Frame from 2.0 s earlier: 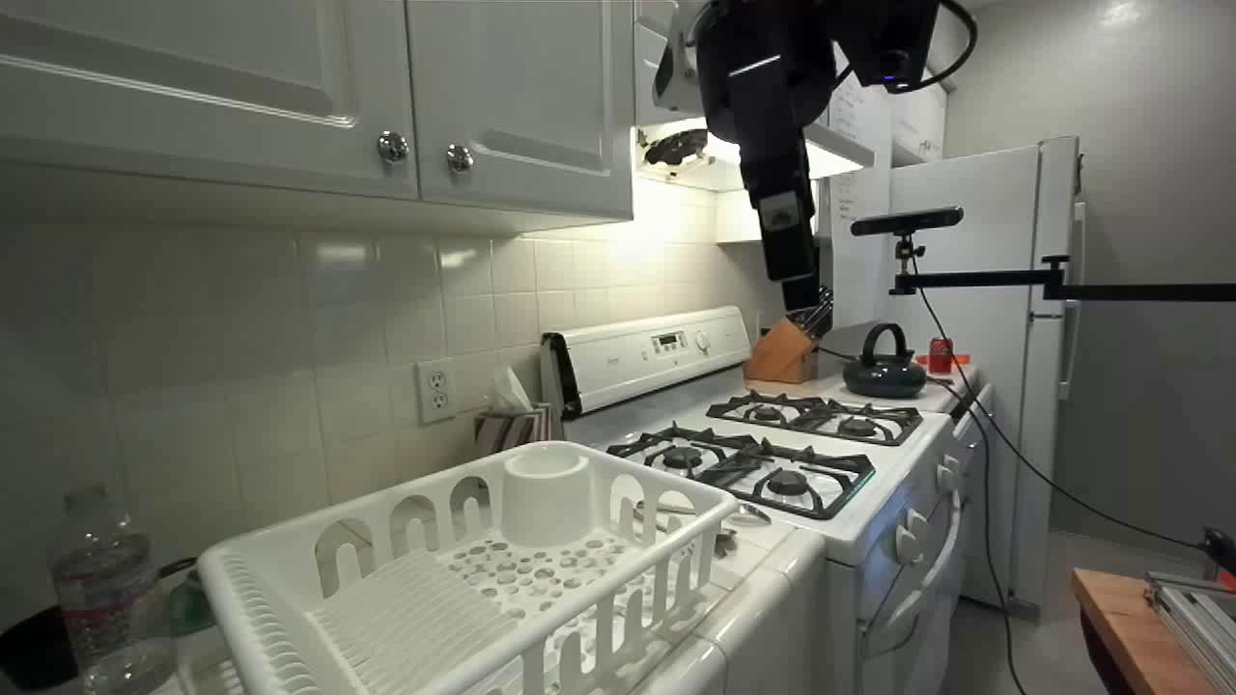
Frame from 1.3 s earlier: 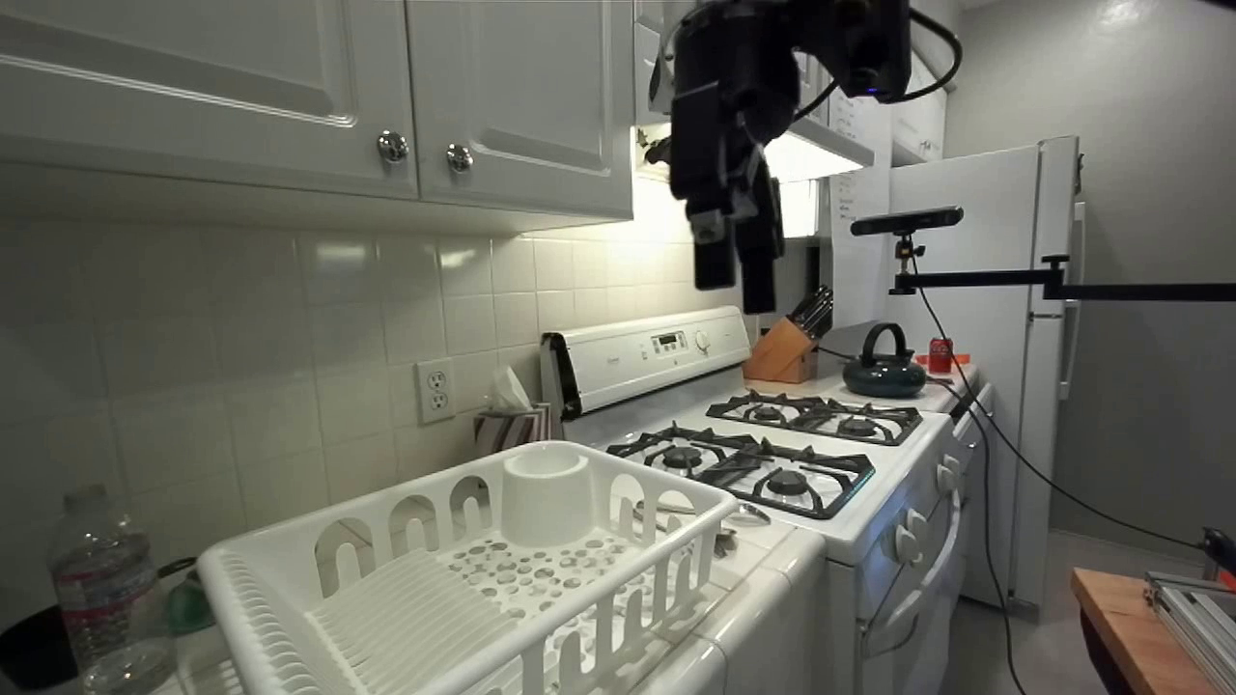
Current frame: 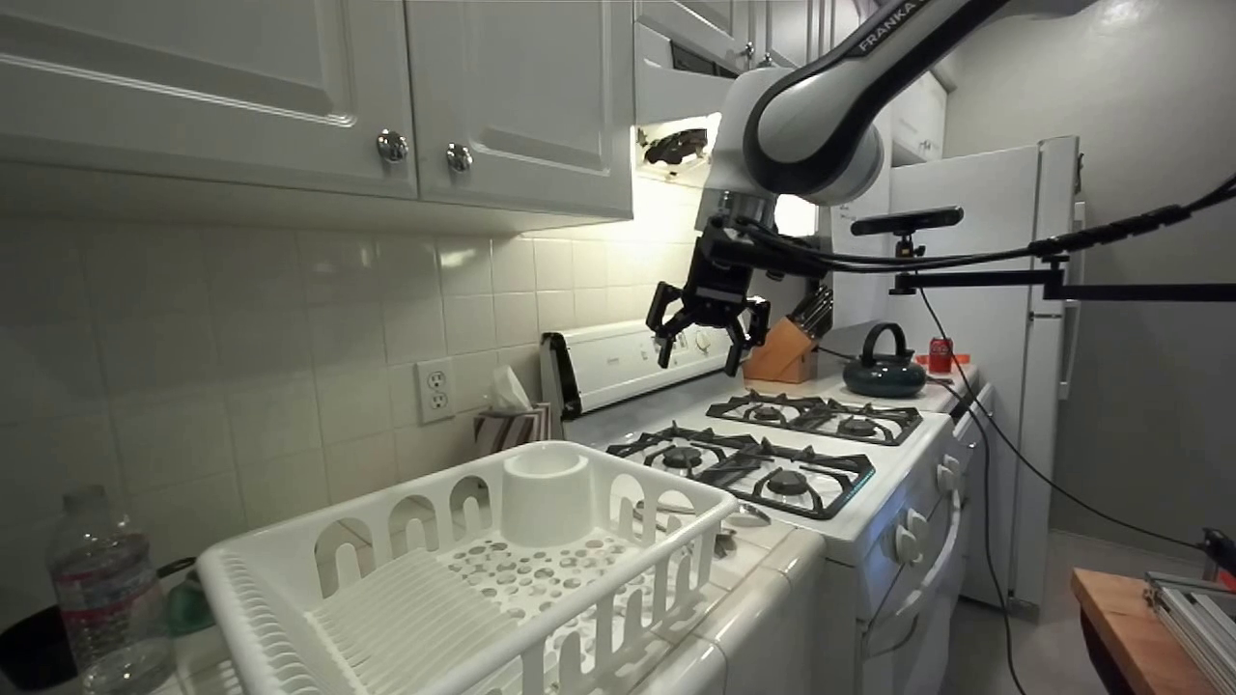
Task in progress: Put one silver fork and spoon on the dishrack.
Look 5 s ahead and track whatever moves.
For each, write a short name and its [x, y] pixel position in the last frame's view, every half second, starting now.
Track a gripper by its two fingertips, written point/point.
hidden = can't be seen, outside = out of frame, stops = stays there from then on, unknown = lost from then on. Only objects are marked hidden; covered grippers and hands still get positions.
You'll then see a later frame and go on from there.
gripper: [727, 375]/[666, 367] [728, 377]/[666, 371] [745, 418]/[688, 420] [734, 454]/[680, 457] [729, 474]/[676, 482] [732, 488]/[680, 497] [737, 499]/[685, 510] [731, 499]/[679, 508] [720, 503]/[675, 511] [702, 509]/[684, 512] [695, 509]/[688, 510]

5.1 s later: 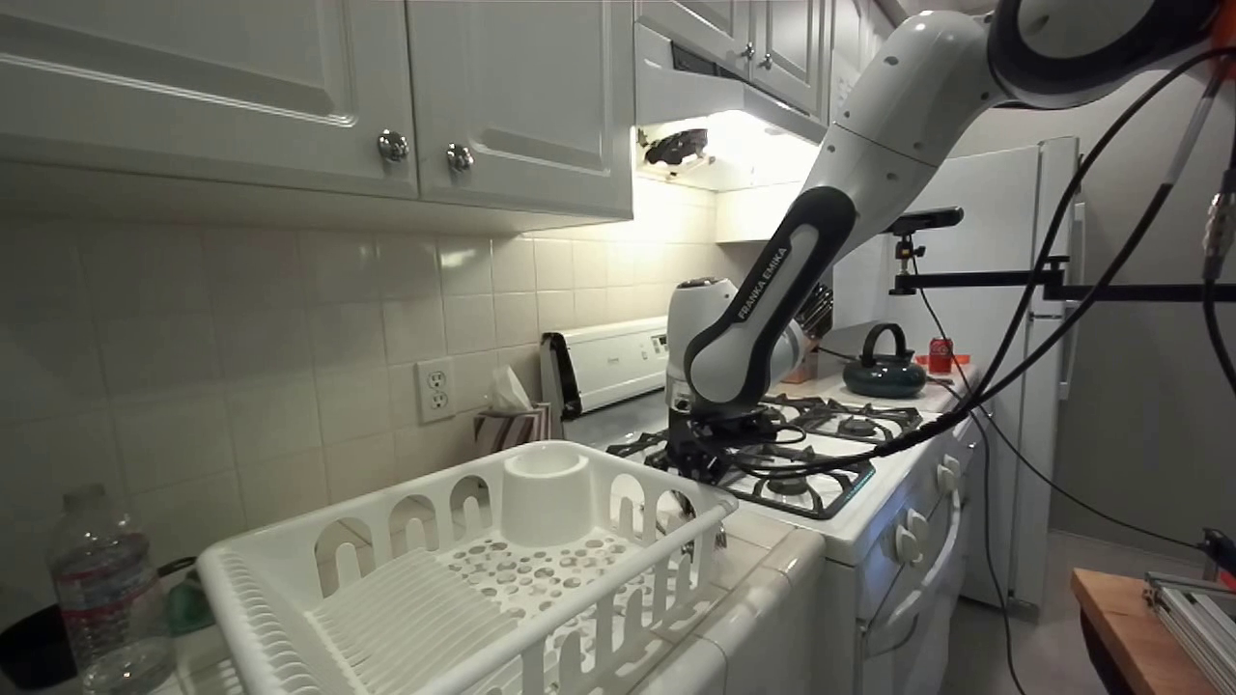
silver spoon: [691, 519] [689, 518] [684, 502] [665, 451] [624, 410] [575, 396] [560, 408] [548, 423] [540, 439] [539, 455] [539, 462]
gripper: [694, 508]/[687, 509] [691, 506]/[687, 507] [683, 494]/[679, 494] [669, 447]/[665, 447] [622, 406]/[618, 405] [575, 384]/[571, 383] [558, 390]/[554, 389] [543, 404]/[539, 404] [536, 419]/[532, 419] [535, 433]/[531, 432] [542, 437]/[516, 437]

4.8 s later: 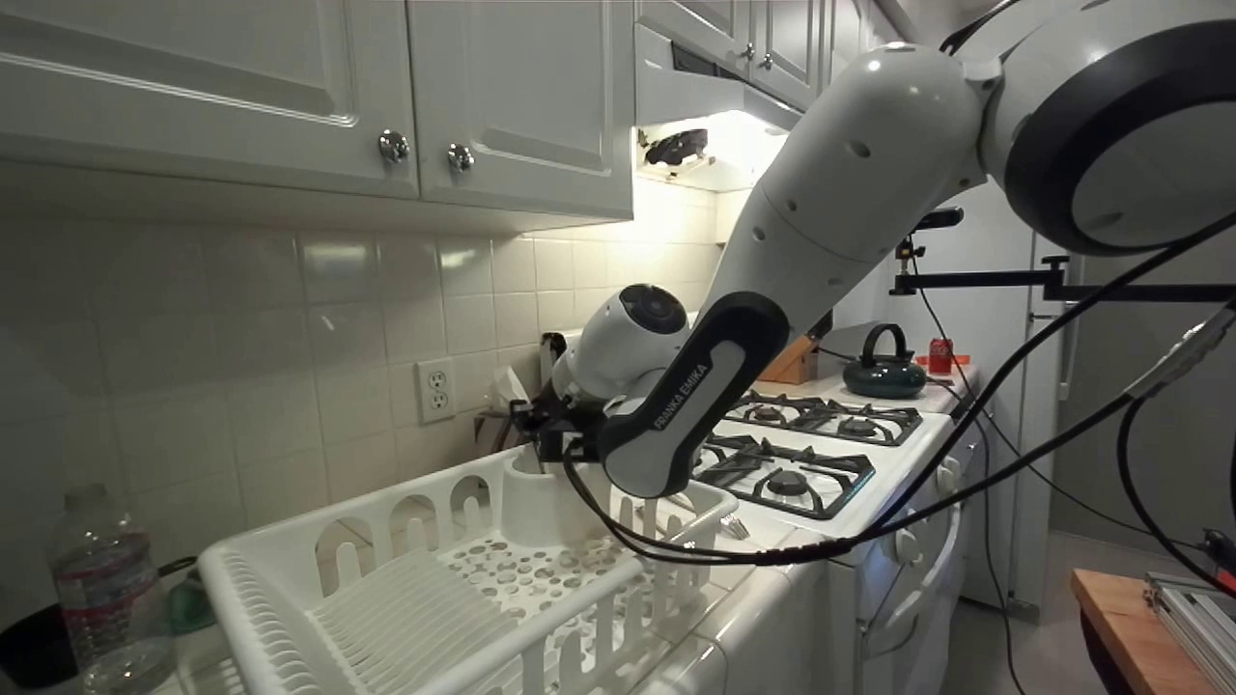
gripper: [538, 438]/[525, 437] [550, 436]/[508, 433] [587, 415]/[531, 409] [656, 424]/[603, 429] [711, 446]/[661, 454] [731, 471]/[682, 480] [728, 496]/[679, 506] [717, 508]/[684, 514] [719, 501]/[671, 510] [707, 494]/[659, 501] [691, 493]/[664, 497]

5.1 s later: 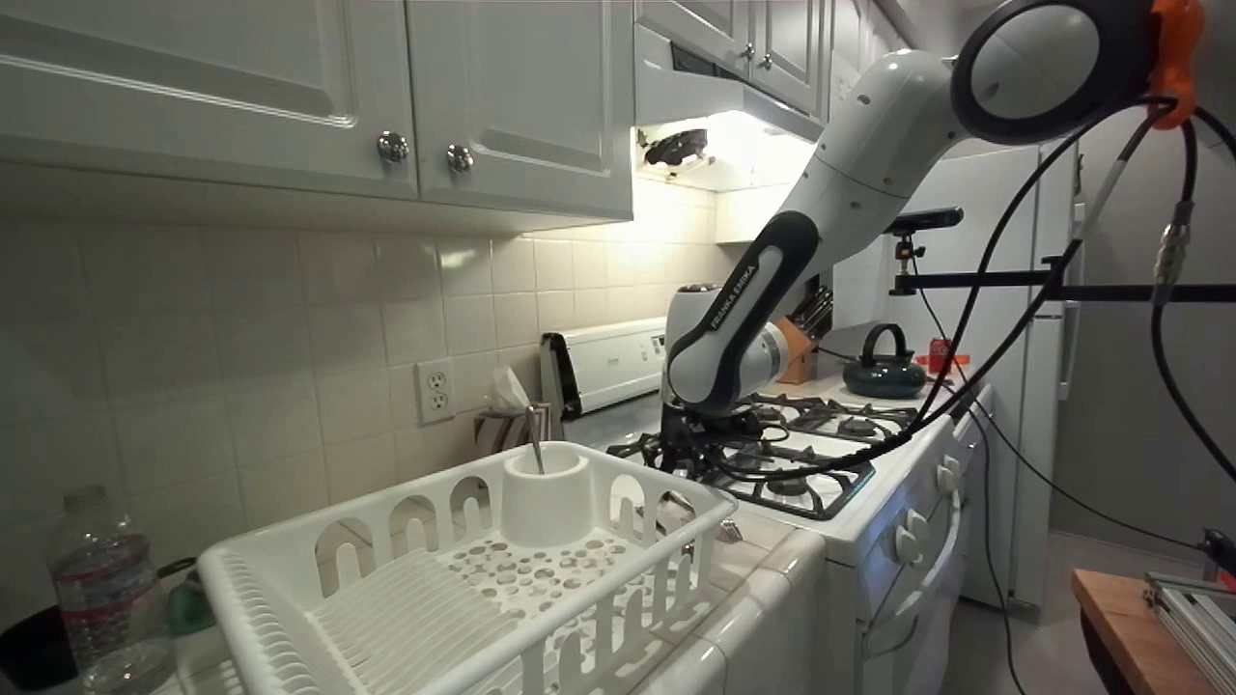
silver fork: [695, 515] [688, 514] [679, 496] [667, 459] [646, 414] [612, 393] [583, 385] [573, 397] [564, 408] [555, 420] [548, 438]
gripper: [689, 493]/[666, 496] [683, 492]/[673, 493] [676, 487]/[666, 488] [663, 443]/[653, 443] [645, 402]/[635, 401] [613, 377]/[603, 375] [582, 361]/[572, 358] [577, 372]/[567, 369] [566, 376]/[556, 373] [557, 378]/[546, 376] [551, 395]/[541, 393]

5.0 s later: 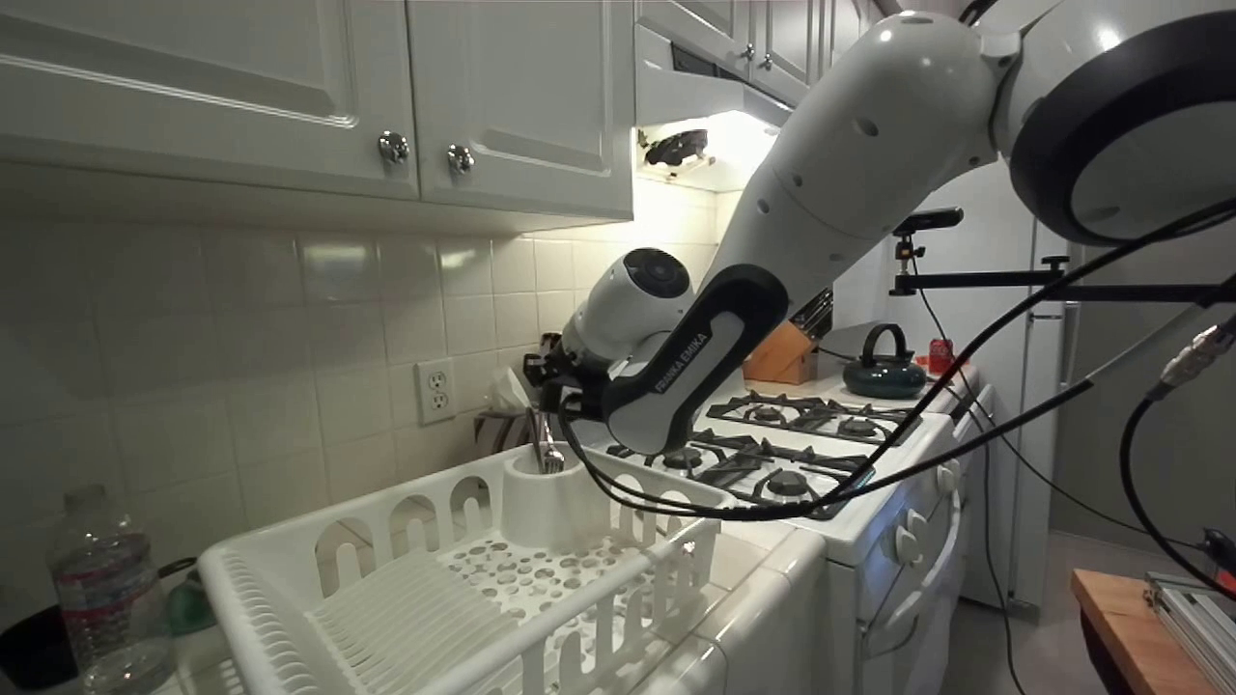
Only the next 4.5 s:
gripper: [551, 395]/[541, 393] [548, 404]/[538, 402] [549, 405]/[538, 404] [548, 407]/[537, 406] [547, 411]/[536, 411] [557, 413]/[521, 411] [560, 408]/[504, 403] [598, 388]/[544, 392] [649, 380]/[600, 391] [666, 378]/[618, 385]

